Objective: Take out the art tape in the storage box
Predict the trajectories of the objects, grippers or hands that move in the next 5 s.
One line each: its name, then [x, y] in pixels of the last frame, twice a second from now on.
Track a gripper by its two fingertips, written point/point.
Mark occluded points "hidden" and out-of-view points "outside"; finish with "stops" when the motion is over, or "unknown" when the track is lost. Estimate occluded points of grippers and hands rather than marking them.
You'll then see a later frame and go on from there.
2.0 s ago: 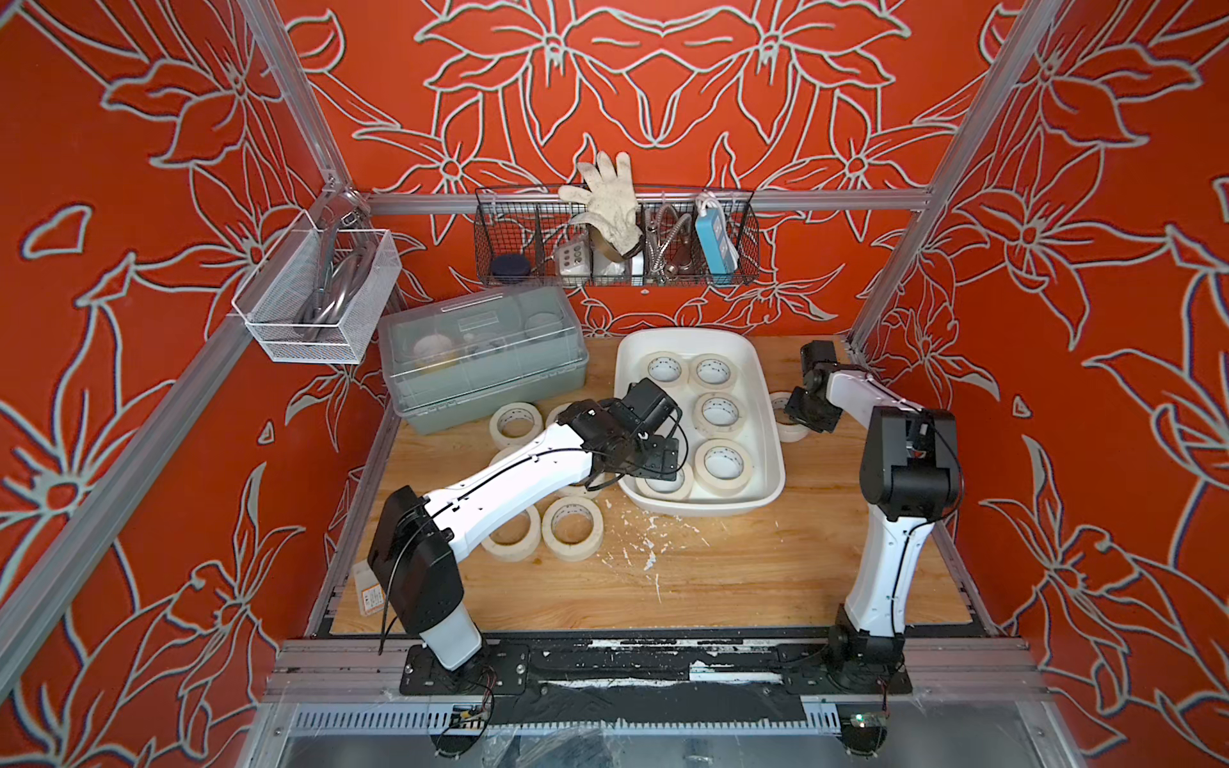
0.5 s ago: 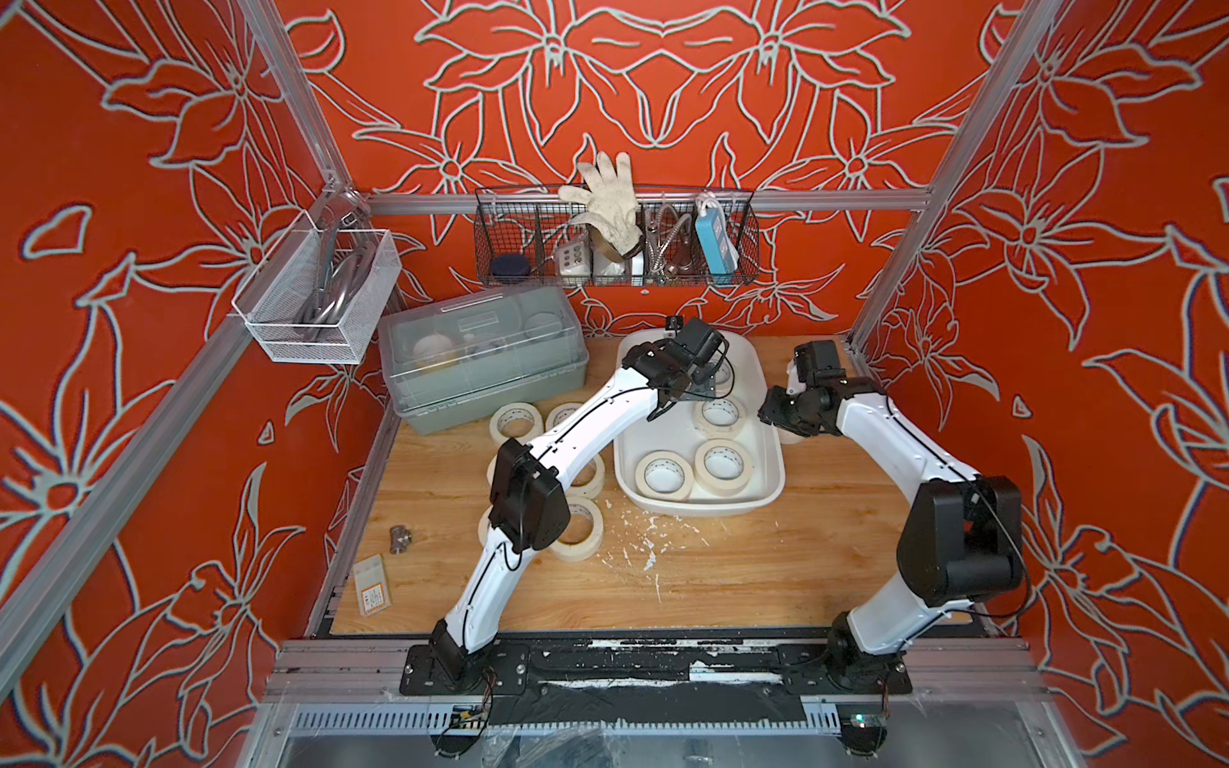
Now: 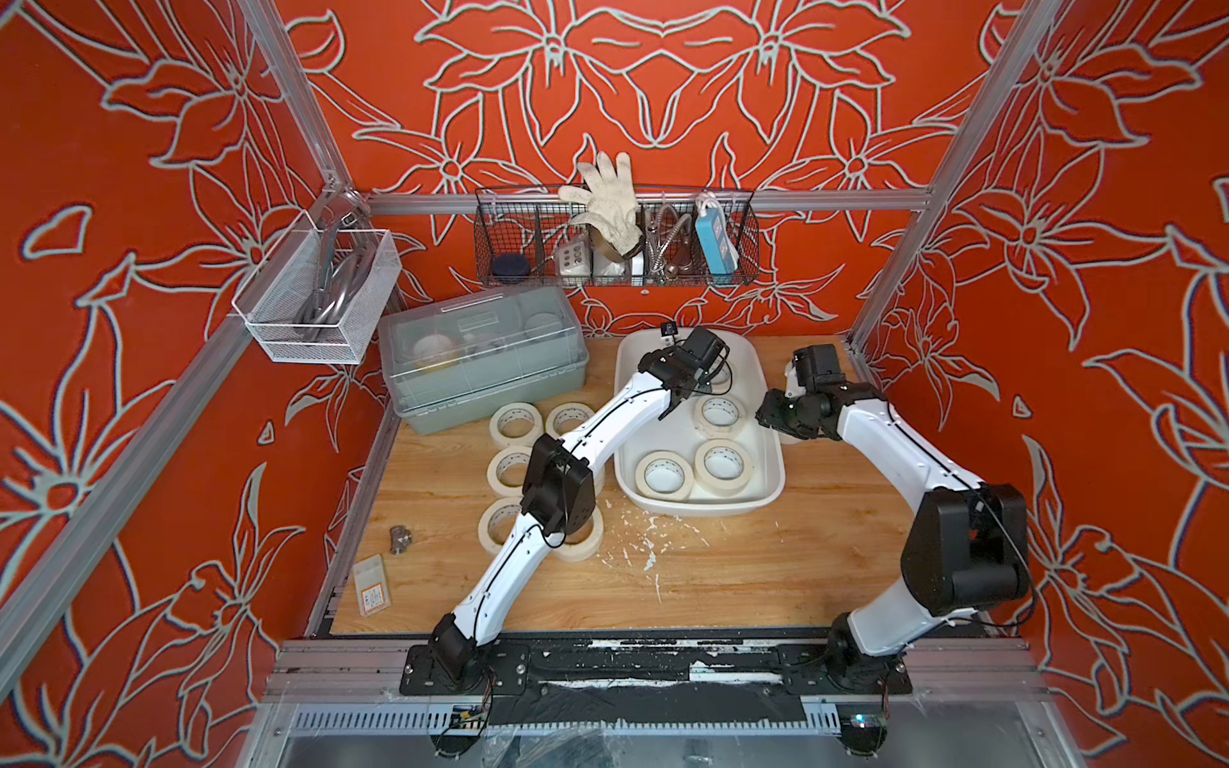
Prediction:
cream masking tape roll: [664, 371] hidden [665, 371] [668, 377] [673, 386] [679, 401] [686, 417] [689, 431] [691, 434] [691, 434] [712, 422]
robot's left gripper: [656, 383]/[694, 377] [643, 384]/[673, 370] [644, 391]/[668, 375] [651, 384]/[660, 377] [645, 392]/[652, 387] [656, 387]/[664, 385] [658, 408]/[667, 409] [662, 420]/[671, 422] [667, 422]/[676, 424] [670, 421]/[679, 423] [659, 408]/[698, 415]
robot's right gripper: [757, 415]/[778, 422] [758, 418]/[780, 426] [757, 423]/[779, 431] [759, 423]/[780, 430] [759, 423]/[780, 430] [758, 419]/[779, 427] [746, 410]/[767, 416] [717, 417]/[740, 420] [707, 425]/[733, 426] [713, 428]/[722, 428] [728, 418]/[738, 417]

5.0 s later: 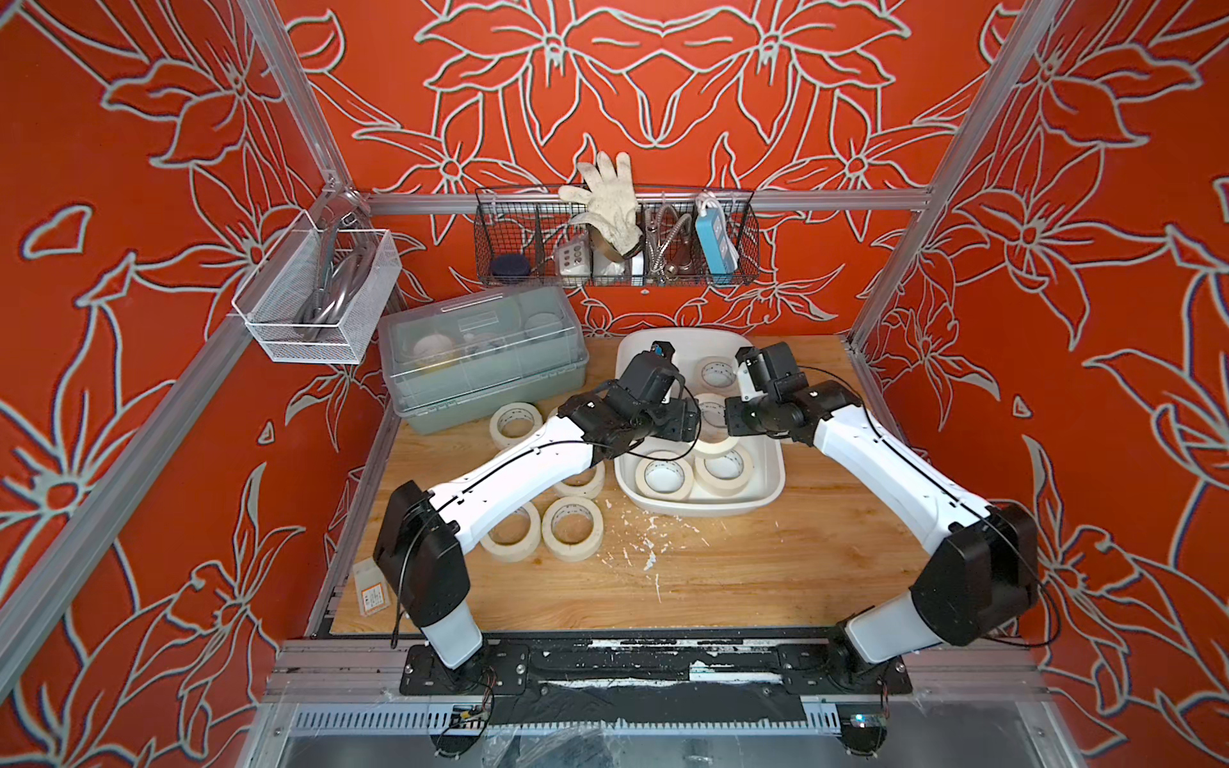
cream masking tape roll: [712, 422] [776, 388] [827, 395] [855, 400] [845, 402] [838, 406] stops
robot's left gripper: [659, 408]/[698, 415] [636, 413]/[678, 413] [637, 415]/[678, 415] [639, 415]/[679, 415] [638, 419]/[677, 419] [638, 419]/[677, 419] [641, 419]/[680, 419] [652, 409]/[690, 409] [666, 399]/[706, 398] [685, 387]/[724, 388] [687, 383]/[716, 382]
robot's right gripper: [728, 418]/[738, 417] [800, 387]/[811, 388] [868, 400]/[878, 406] [885, 402]/[895, 408] [864, 404]/[873, 409] [858, 409]/[868, 414] [852, 410]/[866, 418] [846, 401]/[862, 411] [813, 401]/[830, 414] [792, 408]/[810, 420] [793, 411]/[811, 422]

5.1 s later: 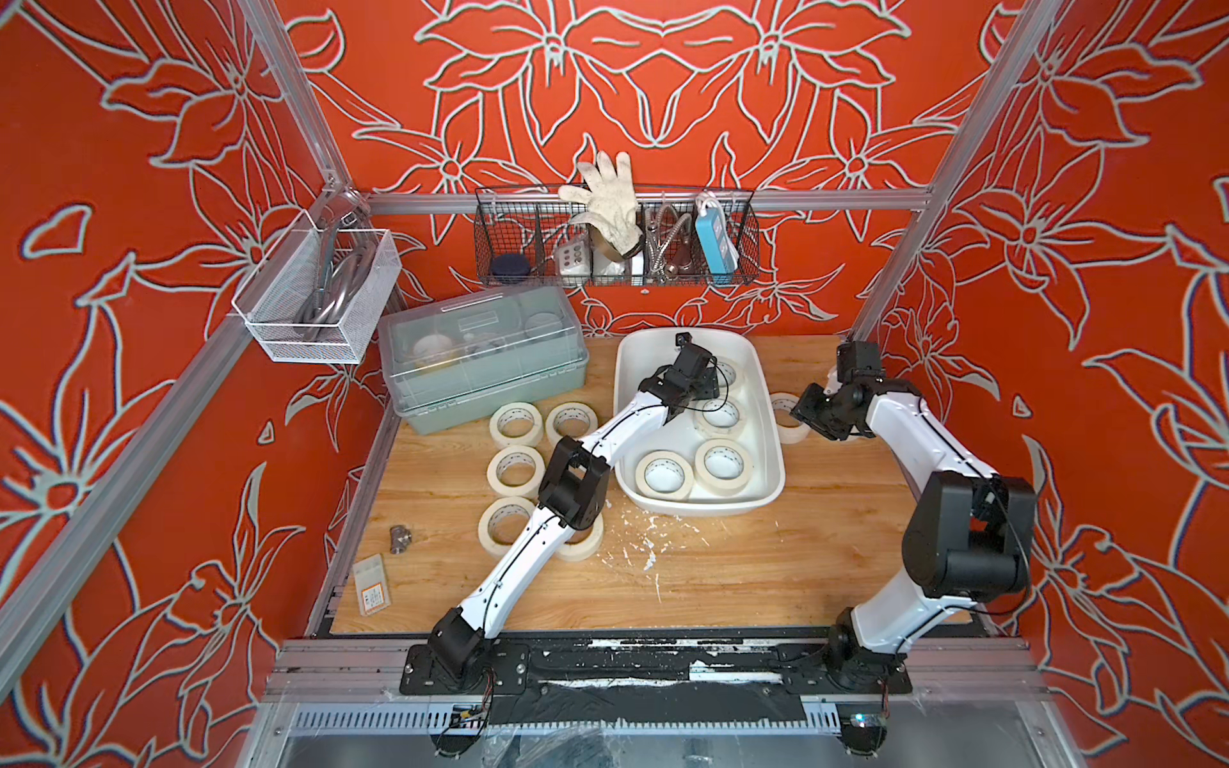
cream masking tape roll: [716, 374] [716, 374] [716, 374] [691, 378] [680, 382] [680, 382] [678, 386] [678, 399] [693, 419] [688, 444] [686, 447]
robot's left gripper: [686, 380]/[715, 377] [683, 380]/[707, 373] [688, 383]/[704, 377] [667, 390]/[682, 382] [650, 389]/[665, 381] [654, 389]/[667, 382] [658, 391]/[666, 386] [653, 405]/[662, 403] [667, 413]/[677, 414] [660, 430]/[670, 434] [662, 432]/[671, 436]
robot's right gripper: [791, 412]/[809, 424] [787, 412]/[805, 423] [787, 419]/[805, 430] [789, 417]/[807, 428] [789, 417]/[807, 428] [788, 414]/[806, 425] [787, 410]/[805, 421] [783, 400]/[801, 411] [762, 404]/[779, 411] [729, 424]/[751, 428] [706, 441]/[733, 441]

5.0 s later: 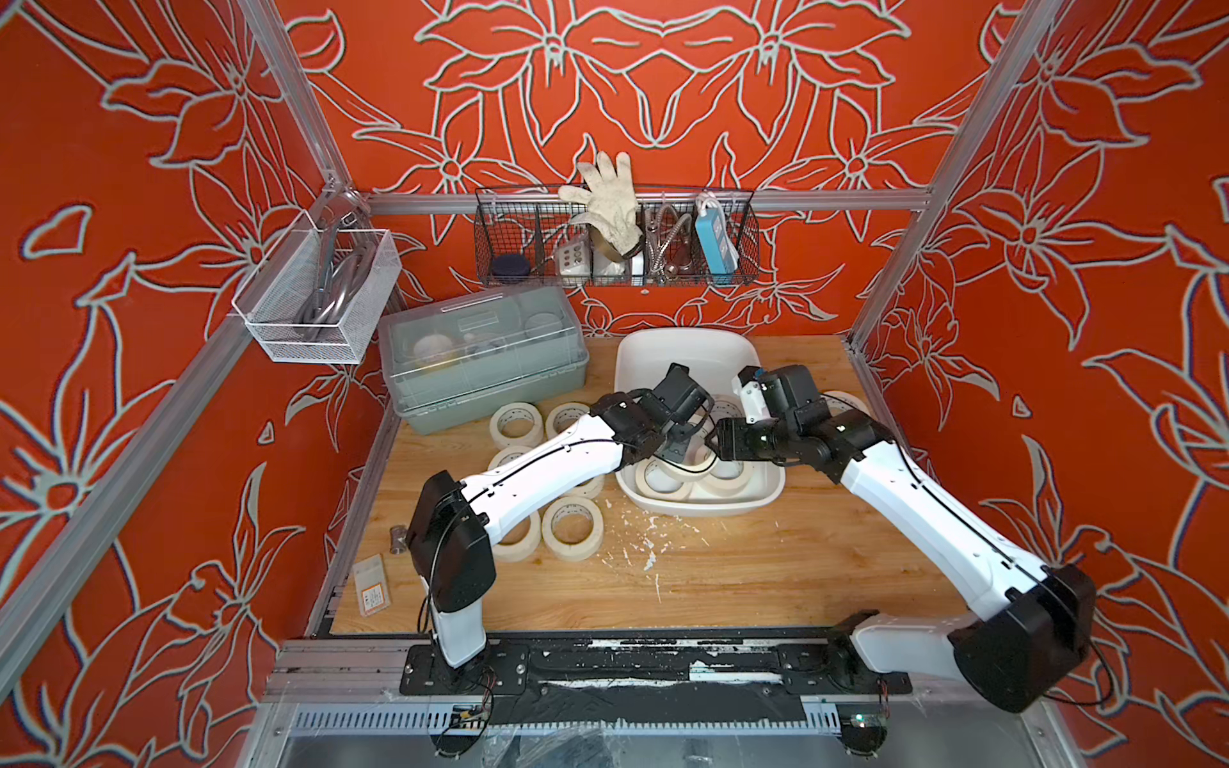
cream masking tape roll: [686, 447] [688, 447] [695, 445] [743, 438] [800, 434] [810, 454] [797, 463] stops
robot's left gripper: [662, 432]/[671, 436] [665, 433]/[675, 436] [664, 425]/[694, 434] [652, 408]/[700, 420] [646, 407]/[695, 417] [642, 411]/[690, 420] [647, 420]/[693, 429] [659, 419]/[704, 426] [677, 406]/[720, 409] [688, 401]/[728, 402] [688, 416]/[721, 417]
robot's right gripper: [706, 441]/[733, 441] [708, 441]/[724, 441] [720, 444]/[729, 443] [762, 435]/[772, 435] [829, 439]/[839, 443] [831, 460]/[839, 465] [811, 467]/[819, 471] [806, 459]/[827, 469] [799, 434]/[828, 450] [793, 423]/[823, 440] [793, 424]/[821, 440]

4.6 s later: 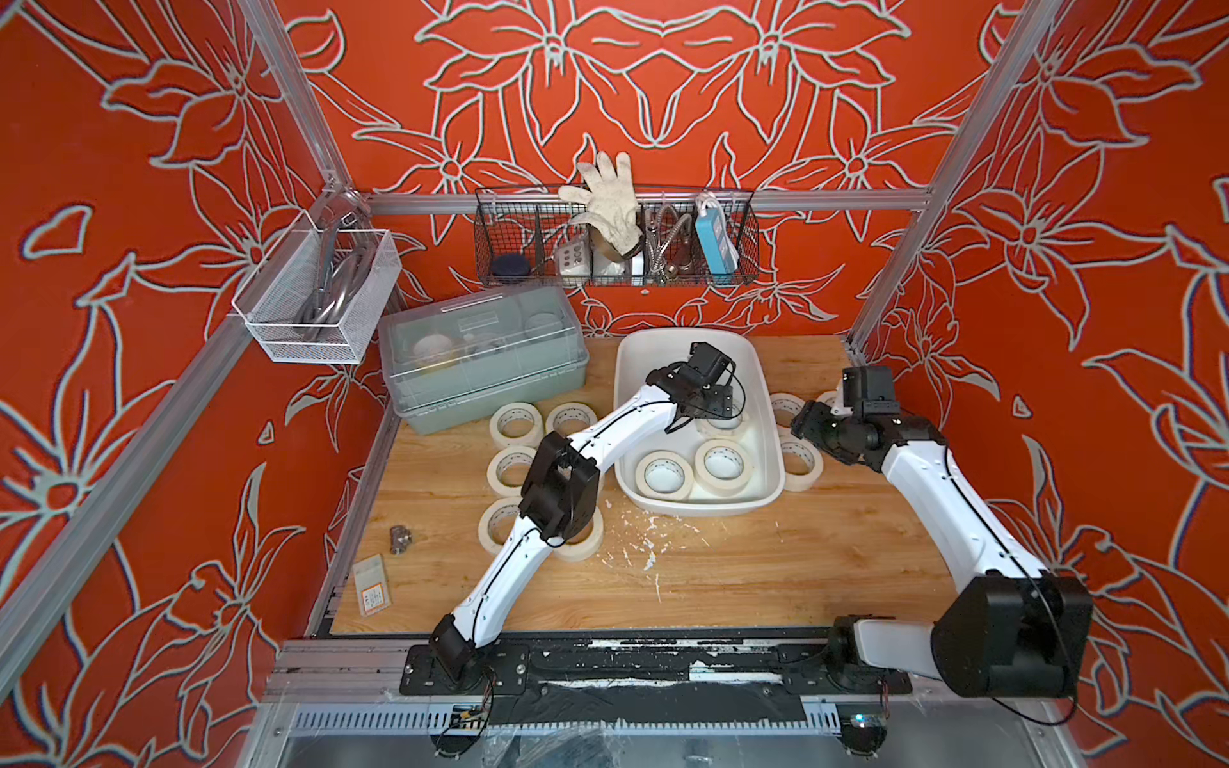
cream masking tape roll: [722, 415] [722, 415] [717, 417] [709, 414] [700, 420] [688, 442] [682, 445] [705, 437] [768, 428] [842, 448] [853, 464]
robot's left gripper: [688, 403]/[726, 404] [688, 418]/[720, 419] [701, 419]/[711, 418] [686, 412]/[695, 412] [675, 411]/[684, 413] [662, 433]/[671, 436] [658, 433]/[667, 437] [654, 426]/[684, 436] [645, 418]/[685, 427] stops
robot's right gripper: [793, 423]/[823, 439] [792, 425]/[820, 442] [793, 425]/[820, 441] [793, 422]/[820, 438] [766, 413]/[794, 424] [715, 425]/[745, 431] [694, 439]/[721, 441] [715, 440]/[722, 440] [792, 427]/[799, 430] [876, 462]/[882, 468] [875, 478]/[880, 484]

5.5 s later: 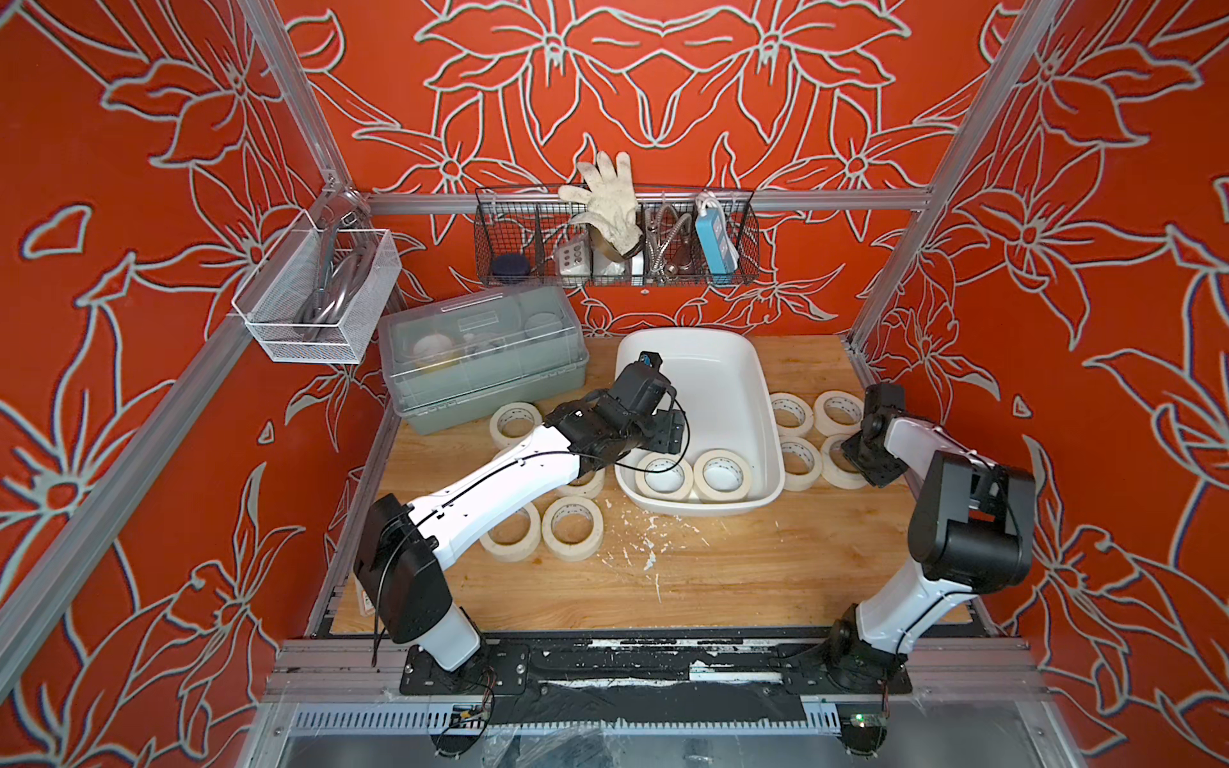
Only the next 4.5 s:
cream masking tape roll: [663, 476] [663, 476] [663, 476] [663, 476] [663, 475] [663, 463] [658, 435] [665, 440] [669, 442] [683, 444]
robot's left gripper: [642, 419]/[682, 427] [647, 420]/[686, 429] [654, 435]/[684, 453] [643, 455]/[668, 476] [642, 458]/[654, 469] [641, 447]/[649, 453] [628, 423]/[638, 426] [635, 434]/[645, 436] [639, 437]/[649, 438] [640, 433]/[668, 435]
robot's right gripper: [860, 464]/[874, 477] [848, 442]/[870, 463] [813, 417]/[829, 436] [793, 409]/[810, 423] [792, 411]/[809, 425] [780, 412]/[797, 424] [739, 415]/[757, 424] [690, 422]/[714, 426] [681, 431]/[704, 433] [697, 436]/[706, 436]

